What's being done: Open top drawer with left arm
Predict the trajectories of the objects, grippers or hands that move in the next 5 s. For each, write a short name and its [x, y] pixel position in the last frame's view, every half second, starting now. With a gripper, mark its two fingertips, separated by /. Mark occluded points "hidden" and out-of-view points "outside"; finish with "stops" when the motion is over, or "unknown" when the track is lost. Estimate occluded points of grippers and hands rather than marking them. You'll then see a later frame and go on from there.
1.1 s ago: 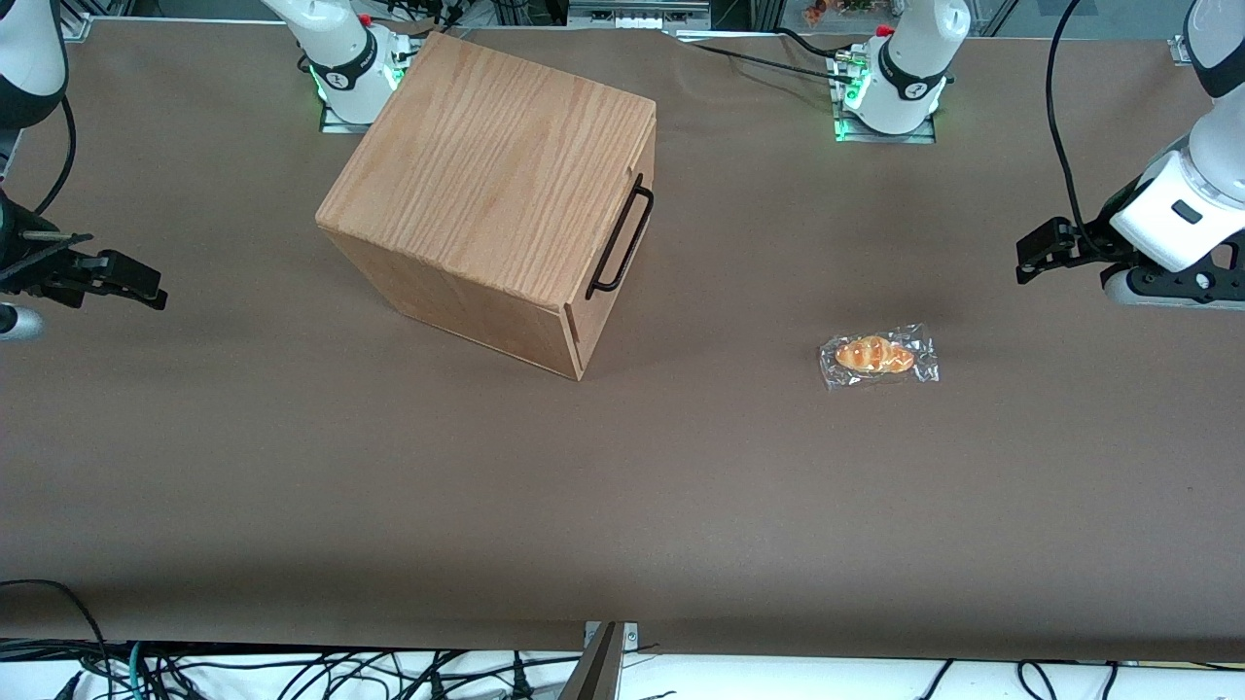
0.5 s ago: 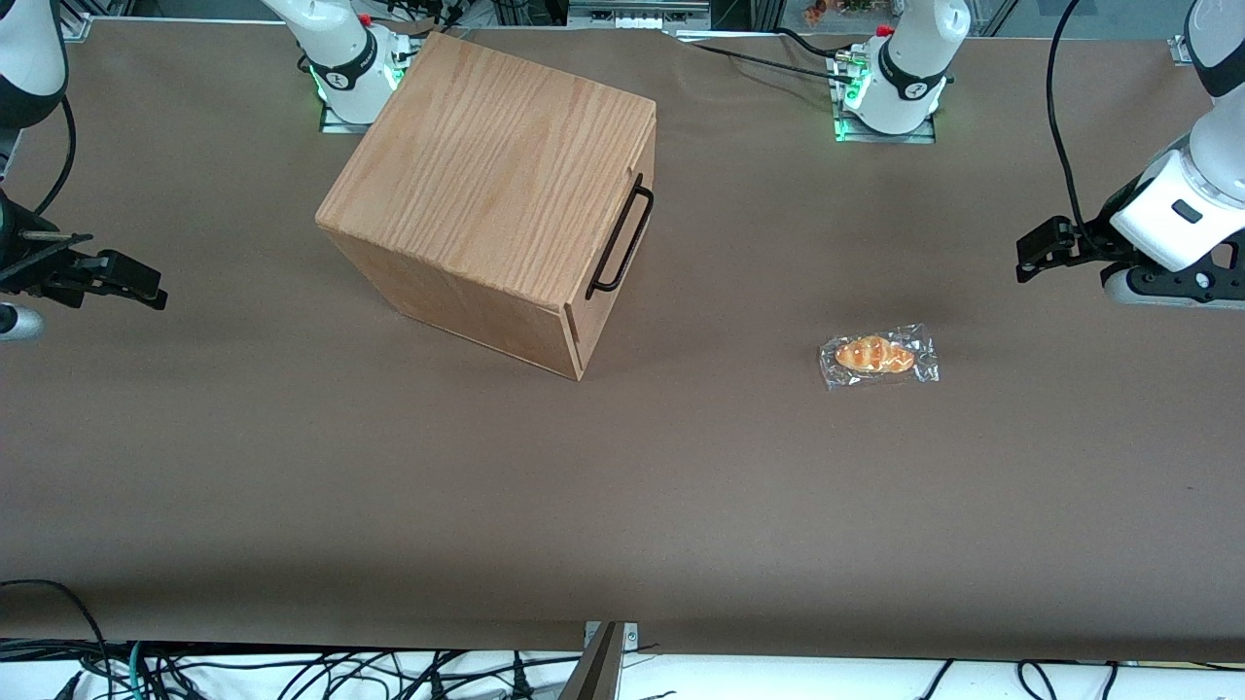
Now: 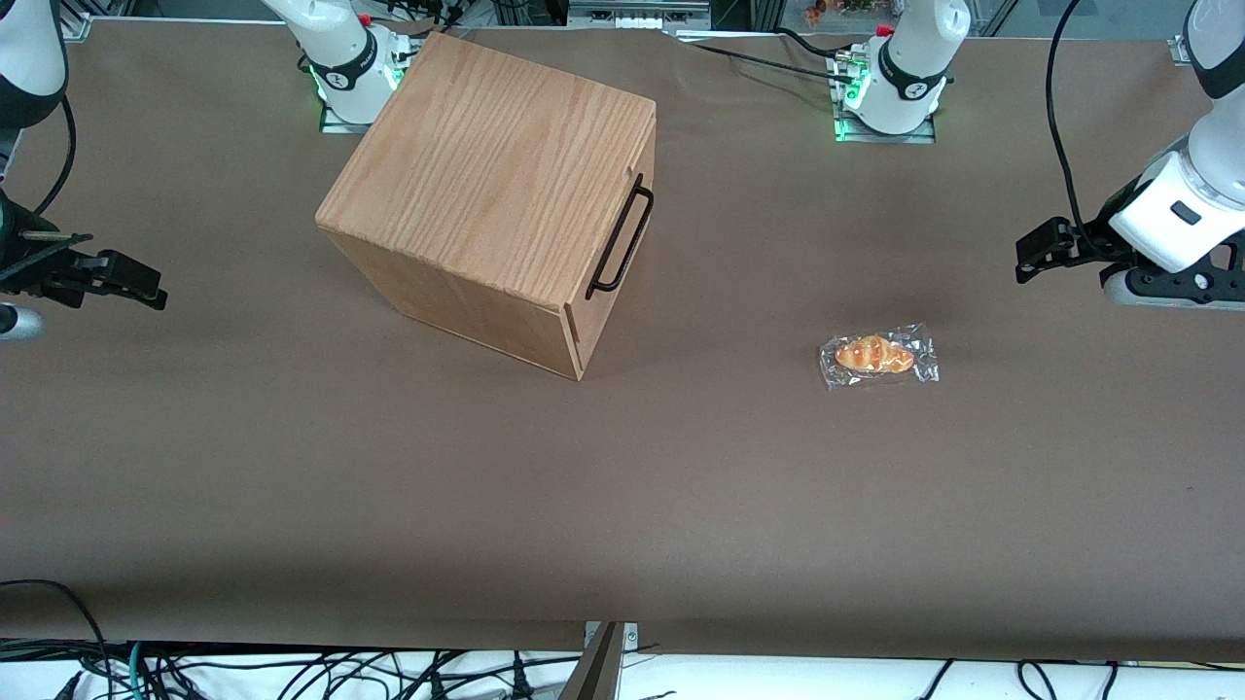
wooden top drawer with black handle: [529, 204] [529, 204] [529, 204] [529, 204] [529, 204] [529, 204] [529, 204] [529, 204] [532, 205] [550, 212] [575, 220]
gripper: [1022, 275]/[1101, 279] [1021, 275]/[1099, 279] [1007, 269]/[1084, 275] [837, 261]/[905, 274] [684, 244]/[744, 266] [629, 232]/[684, 256] [619, 232]/[672, 256] [626, 240]/[678, 264] [627, 240]/[678, 264] [644, 248]/[696, 271] [672, 257]/[724, 279]

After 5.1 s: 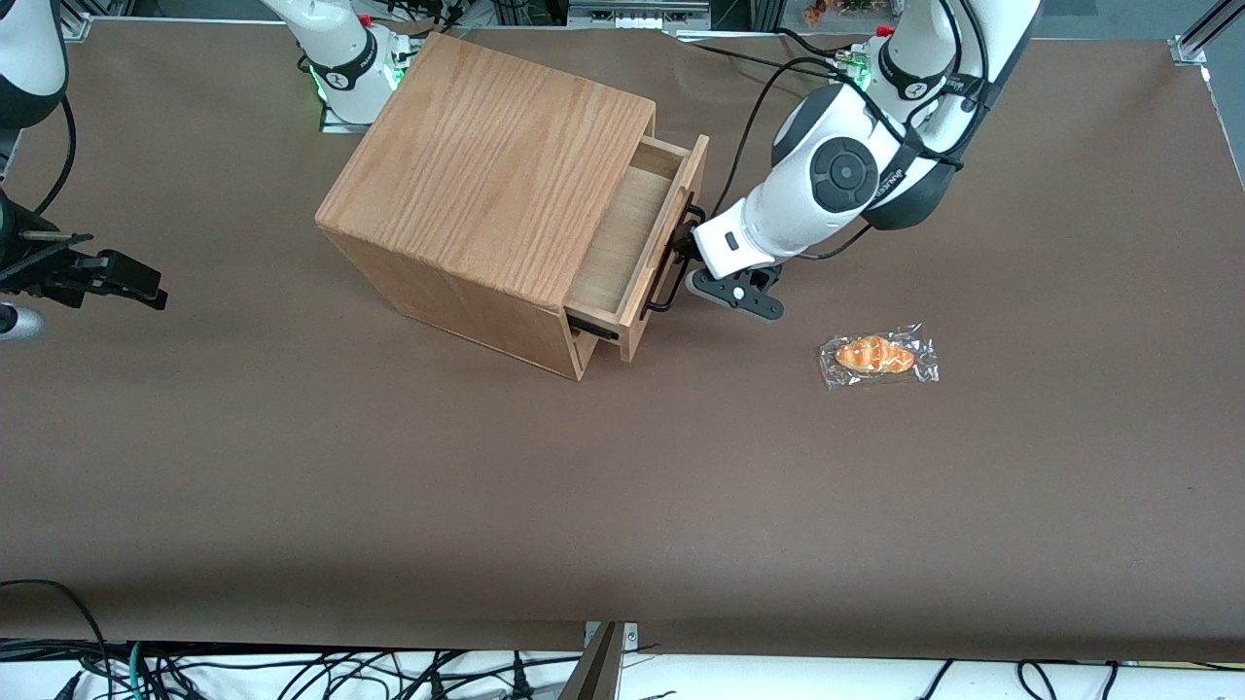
wooden top drawer with black handle: [582, 222] [589, 224] [596, 226] [610, 231] [620, 234] [632, 238] [648, 243] stops
gripper: [678, 259]/[730, 281] [691, 265]/[743, 287] [694, 264]/[746, 286] [707, 268]/[759, 290] [720, 279]/[771, 302] [726, 280]/[777, 305] [772, 274]/[824, 301] [863, 265]/[924, 292] [976, 257]/[1057, 277] [1012, 260]/[1095, 273] [1011, 261]/[1094, 273]

